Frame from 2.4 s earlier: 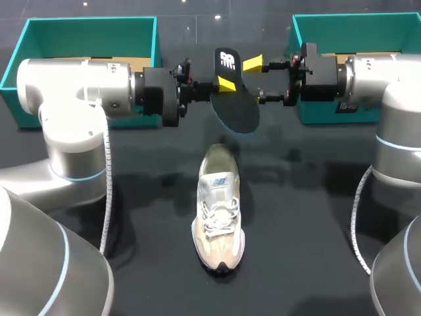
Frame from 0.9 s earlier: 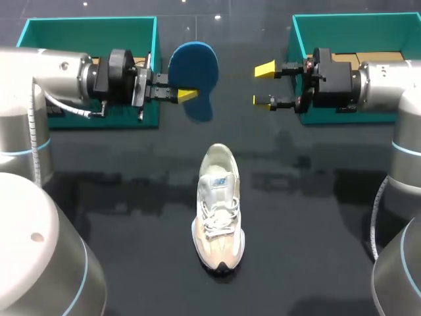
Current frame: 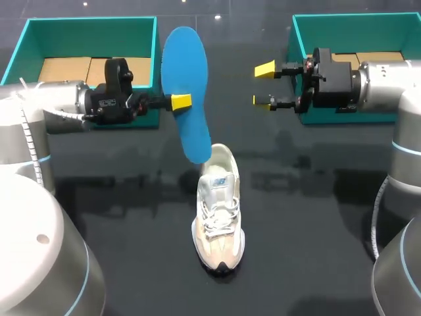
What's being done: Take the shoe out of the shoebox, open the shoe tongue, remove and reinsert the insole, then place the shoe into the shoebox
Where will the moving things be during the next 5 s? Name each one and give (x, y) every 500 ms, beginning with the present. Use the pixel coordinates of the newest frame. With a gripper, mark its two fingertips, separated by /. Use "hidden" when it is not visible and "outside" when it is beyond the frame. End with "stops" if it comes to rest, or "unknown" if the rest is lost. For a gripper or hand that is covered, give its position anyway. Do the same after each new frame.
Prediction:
black and blue insole: (188, 93) (192, 100) (205, 110) (207, 118) (212, 121) stops
robot's left gripper: (191, 98)/(191, 99) (195, 98)/(195, 97) (207, 102)/(208, 101) (209, 109)/(209, 107) (215, 111)/(215, 110) stops
robot's right gripper: (254, 72)/(253, 97) (254, 72)/(253, 97) (254, 72)/(253, 97) (249, 78)/(256, 101) (238, 72)/(258, 92) (219, 63)/(250, 84) (194, 58)/(236, 69) (181, 66)/(228, 68) (175, 68)/(222, 67) (197, 66)/(243, 72) (213, 65)/(254, 78)

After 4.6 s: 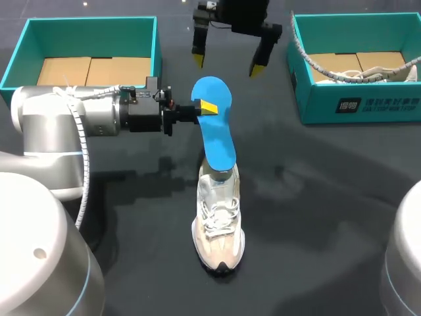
black and blue insole: (214, 122) (214, 122) (214, 122) (214, 122) (210, 117) (199, 96) (193, 79) (194, 78) (189, 77) (183, 85) (179, 87)
robot's left gripper: (217, 111)/(217, 110) (217, 111)/(217, 110) (217, 111)/(217, 110) (217, 111)/(217, 110) (212, 108)/(212, 106) (201, 93)/(201, 92) (197, 84)/(196, 84) (200, 88)/(199, 89) (193, 88)/(193, 90) (191, 92)/(192, 94) (182, 88)/(181, 91)
robot's right gripper: (201, 65)/(246, 73) (216, 66)/(256, 81) (224, 72)/(255, 96) (229, 74)/(249, 104) (234, 78)/(247, 110) (237, 79)/(247, 110) stops

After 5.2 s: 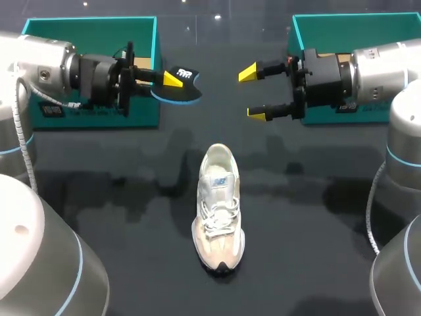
black and blue insole: (177, 86) (177, 89) (182, 91) (192, 93) (196, 93) (199, 92) (201, 92) (202, 93) (202, 92) (211, 91) (218, 89)
robot's left gripper: (182, 87)/(182, 90) (181, 85)/(181, 87) (185, 86)/(185, 88) (196, 90)/(196, 92) (198, 89)/(198, 91) (202, 87)/(202, 89) (203, 87)/(203, 88) (204, 87)/(204, 89) (203, 86)/(203, 94) (174, 85)/(170, 118) (157, 86)/(142, 123)
robot's right gripper: (239, 78)/(247, 109) (238, 78)/(246, 109) (231, 84)/(238, 115) (216, 91)/(225, 117) (208, 91)/(213, 106) (202, 95)/(206, 105) (201, 98)/(202, 104) (199, 100)/(200, 102) (199, 101)/(200, 102) (210, 101)/(210, 102) (215, 99)/(215, 101)

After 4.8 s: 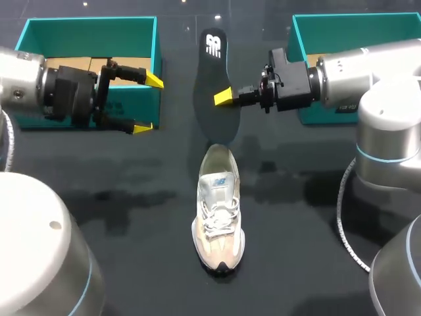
black and blue insole: (216, 90) (220, 89) (230, 86) (238, 87) (231, 90) (228, 94) (224, 96) (220, 99) (218, 104) (218, 107) (220, 111)
robot's left gripper: (161, 88)/(151, 124) (160, 89)/(142, 126) (177, 121)/(158, 159) (172, 129)/(162, 163) (175, 146)/(171, 175) (182, 145)/(178, 175) (184, 152)/(177, 184) (184, 155)/(177, 187) (189, 158)/(181, 190) (191, 159)/(187, 190) (193, 156)/(189, 187)
robot's right gripper: (214, 100)/(215, 101) (218, 98)/(218, 99) (235, 101)/(236, 101) (237, 100)/(237, 101) (227, 107)/(227, 107) (226, 108)/(226, 109) (219, 113)/(219, 113) (218, 118)/(218, 118) (214, 121)/(214, 121) (214, 124)/(214, 123) (217, 128)/(217, 128)

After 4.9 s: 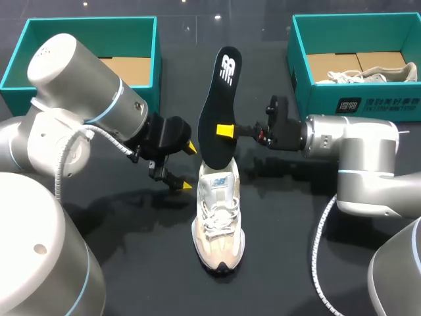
black and blue insole: (220, 111) (221, 110) (222, 113) (221, 115) (220, 120) (220, 123) (221, 126) (221, 130) (221, 135) (220, 139) (220, 143)
robot's right gripper: (216, 128)/(216, 128) (217, 127)/(217, 127) (217, 130)/(217, 130) (217, 134)/(217, 133) (215, 136)/(215, 136) (217, 138)/(217, 137) (218, 142)/(218, 141) (217, 149)/(217, 149) (217, 154)/(218, 153) (217, 157)/(218, 156) (217, 163)/(217, 162)

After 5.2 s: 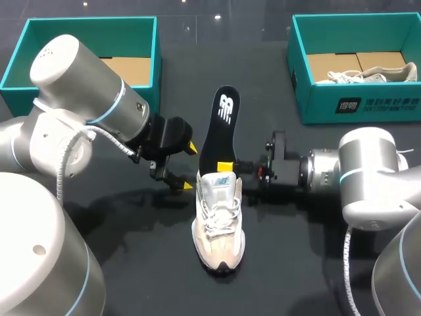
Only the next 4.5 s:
black and blue insole: (220, 144) (219, 149) (218, 149) (217, 149) (216, 149) (216, 149) (215, 149) (215, 150) (216, 153) (216, 156)
robot's right gripper: (217, 166)/(217, 166) (216, 173)/(217, 172) (216, 174)/(216, 173) (214, 174)/(215, 173) (212, 174)/(213, 172) (211, 172)/(212, 170) (210, 167)/(211, 164) (208, 159)/(209, 155) (209, 152)/(210, 150) (209, 156)/(210, 155)

